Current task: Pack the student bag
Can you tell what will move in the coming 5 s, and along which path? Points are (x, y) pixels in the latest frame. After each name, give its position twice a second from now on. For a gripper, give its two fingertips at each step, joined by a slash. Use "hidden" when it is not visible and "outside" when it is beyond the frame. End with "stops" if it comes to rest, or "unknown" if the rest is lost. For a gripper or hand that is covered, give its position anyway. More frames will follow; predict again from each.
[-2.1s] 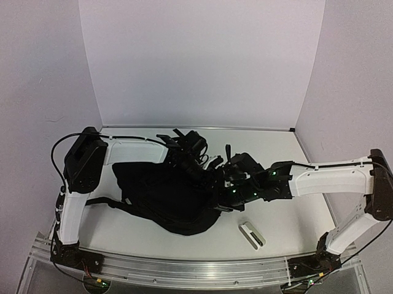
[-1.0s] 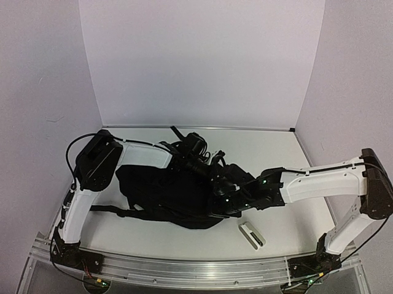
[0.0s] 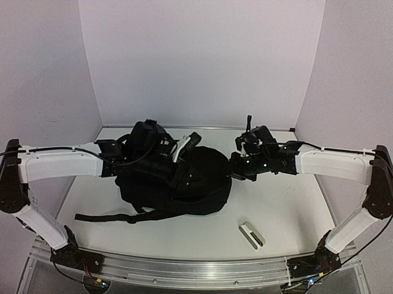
black backpack: (174, 180) (174, 180) (174, 180) (175, 180) (175, 179) (176, 179) (177, 179) (176, 182) (175, 185) (173, 188) (173, 189)
robot's left gripper: (199, 177)/(207, 182) (191, 202)/(200, 210) (195, 197)/(205, 206) (212, 197)/(222, 207) (217, 198)/(227, 209) (221, 190)/(232, 201) (234, 183)/(245, 194) (229, 172)/(239, 183) (219, 155)/(230, 155) (219, 172)/(228, 168) (219, 170)/(228, 167)
robot's right gripper: (220, 178)/(220, 178) (218, 177)/(218, 177) (217, 176)/(217, 176) (220, 177)/(220, 177) (223, 178)/(223, 178) (227, 176)/(227, 176) (228, 178)/(228, 178) (231, 179)/(231, 179) (232, 192)/(232, 192) (212, 206)/(212, 206) (185, 221)/(185, 221)

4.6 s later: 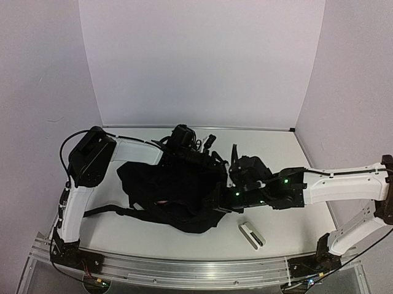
black backpack: (173, 189) (173, 189) (173, 189) (173, 189) (173, 189) (173, 189) (173, 189) (175, 185) (177, 181) (179, 178) (181, 179)
robot's left gripper: (219, 170)/(228, 167) (218, 169)/(227, 167) (194, 155)/(204, 155) (201, 193)/(212, 198) (205, 196)/(216, 200) (210, 202)/(214, 203) (212, 198)/(212, 198) (200, 199)/(200, 199) (189, 186)/(189, 186) (183, 177)/(183, 177) (198, 174)/(198, 174)
robot's right gripper: (202, 212)/(202, 212) (184, 219)/(184, 219) (196, 194)/(207, 196) (230, 181)/(241, 186) (230, 185)/(241, 189) (230, 189)/(239, 193) (213, 203)/(220, 208) (214, 202)/(214, 202) (220, 183)/(220, 183) (230, 169)/(230, 169) (221, 170)/(230, 181)

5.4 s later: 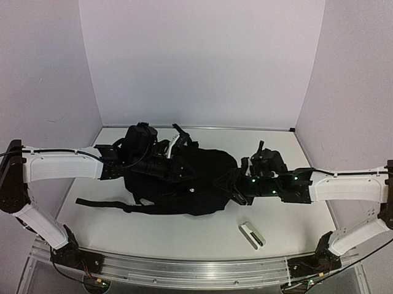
black backpack: (181, 179) (181, 177) (186, 174) (195, 173) (200, 172) (200, 172) (202, 178) (204, 184) (205, 189) stops
beige and white stapler: (252, 235) (252, 235) (252, 235) (252, 235) (252, 235) (252, 235) (258, 235) (264, 235) (268, 235) stops
robot's left gripper: (198, 176)/(198, 176) (195, 175)/(195, 175) (173, 174)/(173, 174) (159, 163)/(172, 160) (152, 160)/(169, 155) (164, 156)/(174, 153) (166, 168)/(166, 168) (182, 195)/(187, 195) (157, 171)/(169, 165) (162, 181)/(173, 176) (170, 178)/(170, 178)
robot's right gripper: (212, 191)/(220, 200) (213, 196)/(213, 196) (230, 180)/(230, 180) (242, 176)/(242, 176) (247, 170)/(247, 170) (247, 171)/(247, 171) (240, 161)/(240, 161) (224, 140)/(233, 143) (208, 128)/(219, 130) (178, 176)/(186, 172) (175, 189)/(183, 182)

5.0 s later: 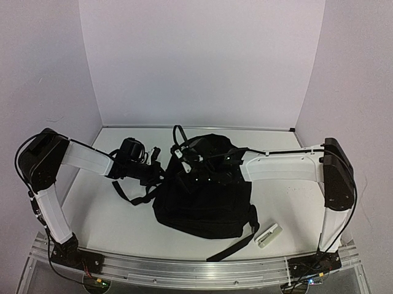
black backpack: (205, 189) (206, 189) (206, 189) (199, 189) (186, 185) (188, 185) (198, 189) stops
beige and white stapler: (268, 235) (268, 235) (268, 235) (268, 235) (268, 235) (268, 235) (268, 235) (268, 235) (268, 235) (265, 234) (260, 230)
robot's left gripper: (170, 178)/(170, 178) (169, 175)/(169, 175) (170, 175)/(170, 175) (164, 176)/(164, 176) (146, 175)/(146, 175) (150, 182)/(150, 182) (172, 203)/(175, 203) (162, 183)/(174, 183) (160, 176)/(174, 174) (159, 175)/(173, 172) (158, 174)/(172, 171)
robot's right gripper: (175, 189)/(183, 182) (170, 187)/(179, 177) (167, 185)/(171, 181) (184, 178)/(184, 178) (224, 168)/(224, 168) (218, 156)/(218, 156) (200, 147)/(200, 147) (221, 152)/(240, 155) (257, 216)/(274, 225) (262, 232)/(279, 242) (258, 229)/(264, 233)

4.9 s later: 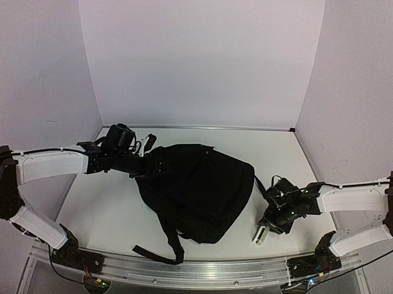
beige and white stapler: (262, 232) (235, 197) (205, 158) (186, 136) (181, 139) (154, 143) (146, 147) (142, 153) (146, 155) (181, 161) (193, 173)
robot's left gripper: (158, 174)/(172, 171) (168, 158)/(177, 153) (183, 151)/(183, 146) (190, 143)/(185, 139) (187, 143)/(185, 141) (154, 143)/(156, 139) (146, 152)/(149, 149) (142, 156)/(145, 152) (149, 159)/(153, 156) (187, 161)/(191, 159) (195, 177)/(199, 176)
robot's right gripper: (259, 230)/(265, 234) (246, 167)/(251, 172) (196, 134)/(198, 136) (180, 139)/(181, 140) (179, 137)/(183, 140) (200, 146)/(212, 151) (191, 179)/(208, 182) (196, 183)/(206, 183) (203, 180)/(203, 180) (202, 175)/(202, 175) (199, 171)/(199, 171)

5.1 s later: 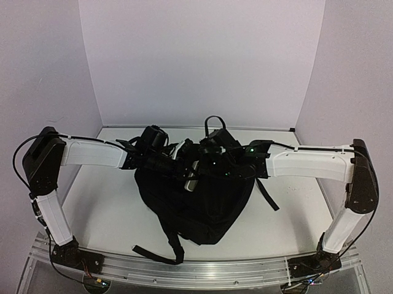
robot's left gripper: (194, 178)/(199, 178) (198, 177)/(203, 178) (202, 182)/(209, 182) (171, 166)/(186, 167) (174, 172)/(188, 172) (179, 174)/(189, 175) (185, 176)/(185, 176) (187, 179)/(191, 180) (196, 151)/(208, 151) (207, 162)/(213, 162) (208, 161)/(213, 161)
robot's right gripper: (199, 172)/(199, 172) (196, 173)/(196, 173) (200, 171)/(200, 172) (210, 144)/(223, 150) (206, 155)/(214, 155) (205, 163)/(207, 163) (204, 164)/(204, 164) (200, 176)/(200, 176) (199, 174)/(199, 174) (196, 180)/(196, 180) (185, 205)/(185, 205)

